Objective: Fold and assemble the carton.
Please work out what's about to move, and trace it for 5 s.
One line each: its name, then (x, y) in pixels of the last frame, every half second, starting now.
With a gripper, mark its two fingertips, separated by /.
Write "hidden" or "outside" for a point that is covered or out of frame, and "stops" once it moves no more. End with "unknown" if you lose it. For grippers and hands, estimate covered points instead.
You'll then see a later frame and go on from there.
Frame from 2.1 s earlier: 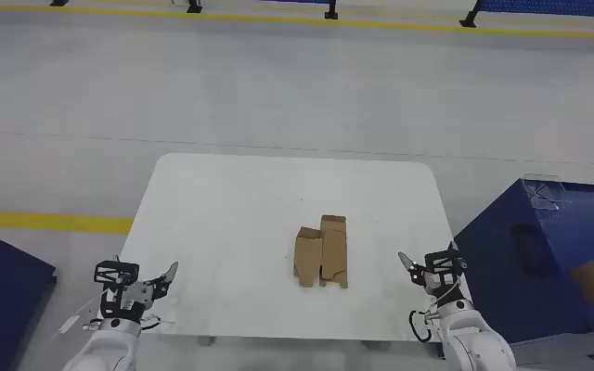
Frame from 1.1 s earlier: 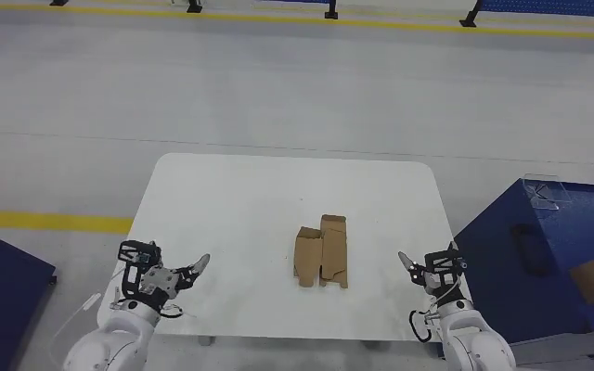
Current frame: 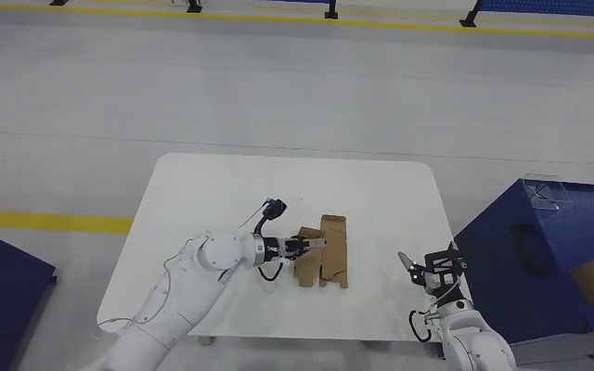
brown cardboard carton: (323, 252) (324, 252) (331, 250) (335, 245) (314, 261) (316, 260) (316, 252) (320, 256) (321, 257) (301, 243) (297, 233)
robot's left gripper: (298, 249)/(327, 242) (294, 257)/(324, 250) (313, 257)/(319, 255) (313, 250)/(313, 250) (289, 265)/(289, 265) (292, 264)/(292, 264) (294, 257)/(294, 257) (289, 256)/(287, 253) (231, 249)/(221, 237) stops
robot's right gripper: (396, 255)/(451, 244) (396, 255)/(451, 244) (396, 255)/(451, 244) (396, 255)/(451, 244) (396, 255)/(451, 244) (390, 245)/(400, 247) (359, 253)/(348, 268) (332, 260)/(332, 260) (346, 255)/(345, 255) (326, 251)/(326, 250) (306, 257)/(306, 256)

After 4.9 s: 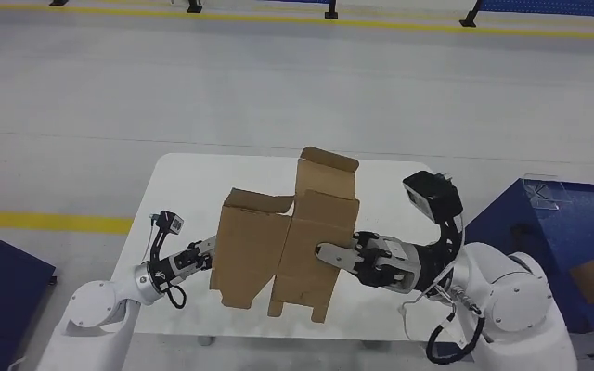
brown cardboard carton: (288, 238) (333, 212) (345, 196) (334, 186) (329, 193) (335, 197) (358, 202) (337, 226) (342, 235) (311, 247) (309, 254)
robot's left gripper: (231, 249)/(221, 237) (231, 249)/(221, 237) (231, 249)/(221, 237) (231, 249)/(221, 237) (231, 249)/(221, 237) (231, 249)/(221, 237) (231, 249)/(221, 237) (231, 249)/(221, 237) (231, 249)/(221, 237) (231, 249)/(221, 237) (240, 251)/(231, 249)
robot's right gripper: (314, 250)/(314, 249) (353, 233)/(353, 234) (340, 208)/(341, 209) (368, 179)/(367, 180) (351, 207)/(350, 206) (361, 207)/(361, 206) (379, 179)/(380, 178) (347, 232)/(347, 231) (379, 223)/(380, 222) (331, 260)/(331, 259) (328, 253)/(328, 253)

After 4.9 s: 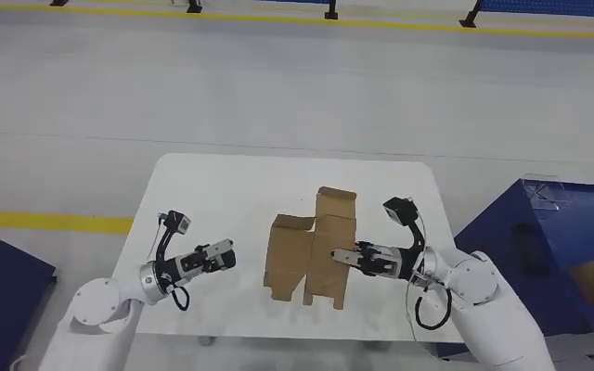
brown cardboard carton: (313, 249) (293, 274) (291, 277) (293, 283) (295, 288) (315, 251) (329, 224) (326, 229) (318, 237) (311, 246) (313, 246)
robot's left gripper: (236, 252)/(229, 242) (259, 257)/(255, 271) (272, 269)/(271, 273) (272, 282)/(272, 282) (276, 288)/(276, 288) (266, 270)/(265, 272) (206, 233)/(202, 214) (206, 214)/(237, 249) (267, 243)/(307, 307) (306, 277)/(337, 357) (306, 267)/(341, 342)
robot's right gripper: (330, 253)/(330, 253) (313, 271)/(313, 271) (310, 276)/(309, 276) (360, 234)/(331, 243) (339, 243)/(320, 249) (327, 235)/(327, 235) (352, 207)/(352, 207) (347, 204)/(346, 204) (332, 213)/(332, 213) (319, 226)/(318, 226) (319, 227)/(319, 227)

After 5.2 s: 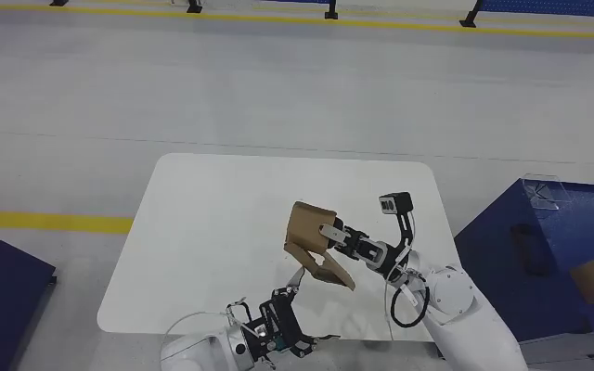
brown cardboard carton: (314, 246) (314, 237) (339, 215) (355, 208) (355, 215) (352, 218) (353, 218) (358, 223) (359, 235) (363, 241) (365, 235)
robot's left gripper: (306, 267)/(341, 341) (300, 261)/(339, 332) (280, 244)/(335, 310) (245, 228)/(312, 281) (264, 236)/(331, 278) (273, 231)/(341, 271) (274, 229)/(343, 270) (291, 239)/(344, 268) (299, 226)/(353, 261) (308, 222)/(359, 258) (342, 227)/(348, 232)
robot's right gripper: (319, 227)/(319, 227) (323, 217)/(323, 217) (359, 184)/(358, 184) (368, 174)/(367, 175) (346, 194)/(345, 194) (345, 198)/(344, 198) (348, 194)/(347, 195) (351, 196)/(350, 197) (351, 204)/(351, 205) (353, 207)/(353, 207) (360, 204)/(360, 205)

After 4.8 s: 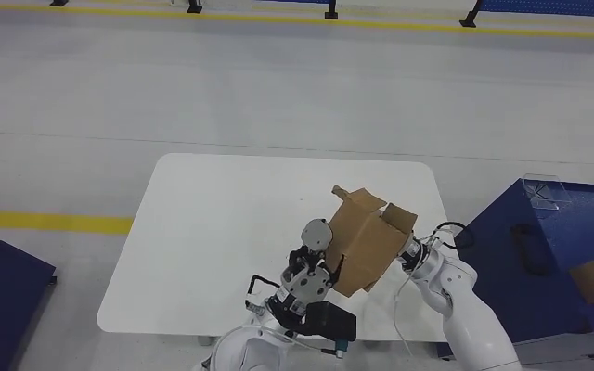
brown cardboard carton: (366, 240) (364, 228) (358, 228) (334, 241) (339, 267) (350, 275) (359, 276) (364, 279) (368, 281) (367, 275) (367, 275)
robot's left gripper: (323, 220)/(356, 243) (350, 231)/(350, 231) (340, 224)/(341, 224) (319, 220)/(319, 220) (322, 239)/(322, 239) (334, 265)/(334, 264) (336, 279)/(336, 278) (340, 281)/(340, 281) (346, 290)/(347, 290) (338, 290)/(346, 271) (324, 303)/(345, 254)
robot's right gripper: (357, 205)/(357, 206) (364, 199)/(355, 211) (387, 184)/(347, 234) (456, 181)/(392, 232) (471, 179)/(397, 227) (469, 185)/(401, 232) (479, 182)/(409, 225) (435, 221)/(385, 272) (388, 244)/(366, 273) (370, 257)/(370, 257) (370, 257)/(370, 257)

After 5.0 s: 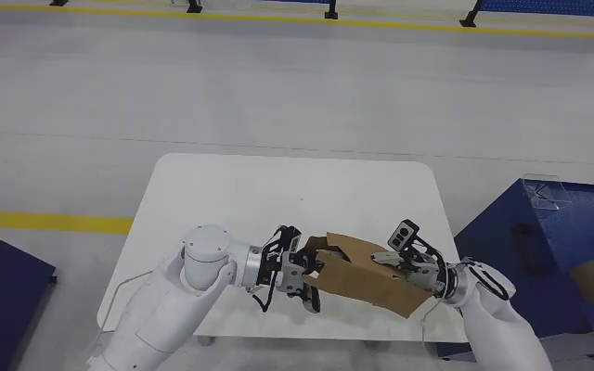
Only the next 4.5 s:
brown cardboard carton: (367, 275) (368, 273) (378, 274) (384, 271) (373, 270) (354, 292) (354, 295) (351, 301) (355, 288) (354, 283)
robot's left gripper: (324, 303)/(345, 254) (324, 303)/(345, 254) (326, 299)/(343, 251) (321, 301)/(341, 259) (312, 286)/(328, 242) (300, 280)/(292, 247) (312, 284)/(319, 251) (321, 286)/(330, 257) (323, 290)/(331, 263) (311, 297)/(301, 274)
robot's right gripper: (370, 257)/(370, 257) (370, 255)/(369, 255) (386, 269)/(385, 269) (398, 265)/(397, 265) (380, 266)/(380, 266) (353, 290)/(353, 291) (358, 290)/(358, 290) (350, 297)/(350, 297) (348, 295)/(348, 295) (365, 269)/(364, 270)

